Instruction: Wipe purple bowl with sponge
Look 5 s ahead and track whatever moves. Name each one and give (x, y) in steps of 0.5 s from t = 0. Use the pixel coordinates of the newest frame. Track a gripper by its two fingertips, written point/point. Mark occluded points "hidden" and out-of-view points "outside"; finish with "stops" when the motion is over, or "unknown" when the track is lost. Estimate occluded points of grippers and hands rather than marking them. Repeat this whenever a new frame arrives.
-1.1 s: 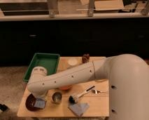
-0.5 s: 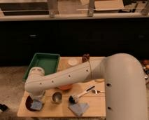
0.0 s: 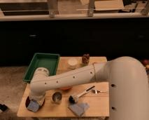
blue sponge: (33, 106) (31, 107) (31, 106) (30, 105) (26, 108) (30, 109) (32, 106) (29, 104) (25, 107) (27, 110) (31, 109)
robot's right gripper: (34, 104)/(33, 103) (32, 106)/(31, 105) (32, 104)/(31, 104) (30, 102)/(29, 101) (25, 106)/(24, 105) (31, 108)/(30, 108) (34, 104)/(33, 104) (30, 101)/(29, 101) (25, 105)/(24, 105) (27, 110)/(26, 109) (32, 107)/(31, 107)

